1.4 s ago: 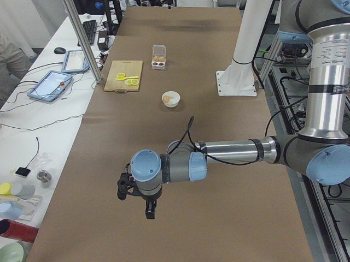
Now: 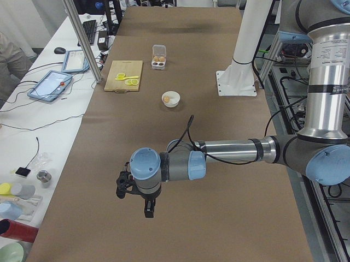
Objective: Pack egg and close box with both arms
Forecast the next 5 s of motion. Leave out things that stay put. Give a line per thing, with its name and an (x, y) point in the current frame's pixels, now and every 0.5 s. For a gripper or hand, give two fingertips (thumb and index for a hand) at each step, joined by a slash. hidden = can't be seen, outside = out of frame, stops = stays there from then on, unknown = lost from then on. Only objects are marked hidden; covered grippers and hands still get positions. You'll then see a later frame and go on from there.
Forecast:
green-handled reacher tool: hidden hidden hidden (5, 14) (14, 10) (23, 7) (28, 4) hidden hidden hidden hidden
robot's left gripper: (151, 212)/(154, 189) (150, 206)/(152, 184) (147, 193)/(149, 171) (146, 170)/(149, 151) (142, 144)/(146, 128) (146, 121)/(151, 107) (153, 105)/(158, 93) (158, 95)/(164, 84) (156, 92)/(162, 82) (155, 96)/(162, 85) (158, 97)/(165, 87)

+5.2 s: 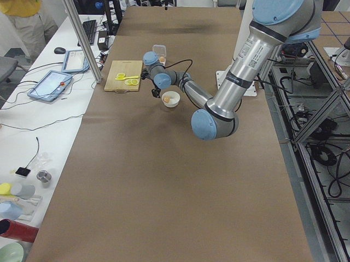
hand on the left: outside outside (17, 7)/(17, 11) (19, 6)/(20, 10) (22, 5)/(23, 9) stops
hand on the right: outside outside (36, 9)/(42, 13) (39, 9)/(44, 12) (42, 8)/(47, 12) (43, 9)/(48, 12) stops
robot's left gripper: (160, 98)/(167, 88) (161, 100)/(168, 90) (163, 99)/(170, 90) (165, 101)/(171, 93) (165, 102)/(171, 94) (164, 102)/(170, 95) (165, 102)/(169, 96) stops

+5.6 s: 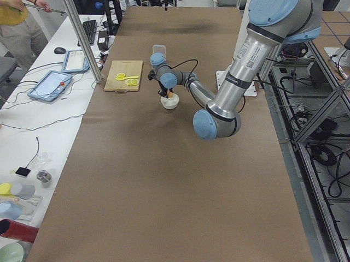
brown egg: (170, 94) (170, 89) (169, 78) (167, 71) (165, 65) (163, 62) (162, 60) (162, 59) (161, 60) stops
green-handled reacher tool: (42, 8) (37, 16) (36, 16) (35, 15) (34, 15) (33, 15) (32, 15) (31, 15) (32, 14) (33, 13) (34, 12)
hand on the left: (24, 5)/(24, 9) (24, 24)/(26, 30) (25, 26)/(27, 31) (24, 26)/(26, 31) (23, 26)/(25, 32) (23, 23)/(25, 29) (23, 18)/(25, 23) (23, 12)/(25, 16) (24, 15)/(25, 19) (25, 22)/(26, 27) (25, 26)/(27, 31)
hand on the right: (46, 8)/(51, 12) (43, 13)/(47, 14) (42, 11)/(46, 13) (41, 11)/(45, 13) (39, 11)/(44, 14) stops
robot's left gripper: (167, 98)/(171, 93) (168, 94)/(172, 89) (166, 82)/(170, 78) (164, 72)/(167, 68) (160, 67)/(164, 62) (162, 65)/(166, 61) (163, 63)/(167, 59) (161, 60)/(165, 55) (158, 61)/(161, 57) (160, 63)/(163, 59) (162, 64)/(165, 60)

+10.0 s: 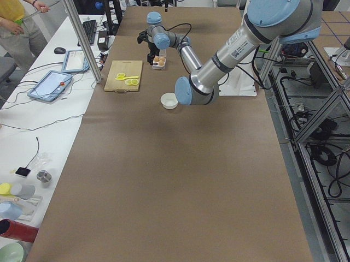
robot's left gripper: (152, 65)/(158, 57) (145, 77)/(153, 67) (138, 93)/(148, 84) (131, 116)/(142, 106) (131, 134)/(141, 122) (131, 145)/(141, 132) (130, 155)/(141, 141) (122, 176)/(133, 161) (121, 187)/(133, 171) stops
robot's right gripper: (167, 11)/(167, 7) (165, 11)/(165, 8) (164, 12)/(164, 8) (162, 16)/(161, 15) (160, 22)/(160, 22) (162, 27)/(162, 27) (157, 30)/(157, 30) (154, 30)/(154, 30) (153, 35)/(153, 35) (157, 42)/(157, 42) (159, 46)/(159, 46)

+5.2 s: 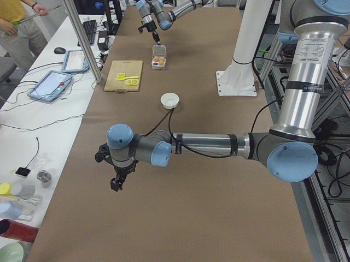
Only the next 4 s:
hand on the left: (15, 27)/(17, 33) (15, 27)/(17, 32) (15, 27)/(16, 33) (15, 28)/(16, 33) (16, 27)/(17, 32) (17, 27)/(18, 32) (19, 26)/(20, 32) (20, 26)/(21, 31) (21, 21)/(21, 25)
robot's right gripper: (160, 47)/(160, 47) (160, 49)/(160, 49) (159, 49)/(159, 49) (156, 50)/(156, 50) (154, 50)/(154, 50) (151, 46)/(151, 46) (147, 34)/(147, 34) (145, 16)/(145, 16) (149, 5)/(149, 5)

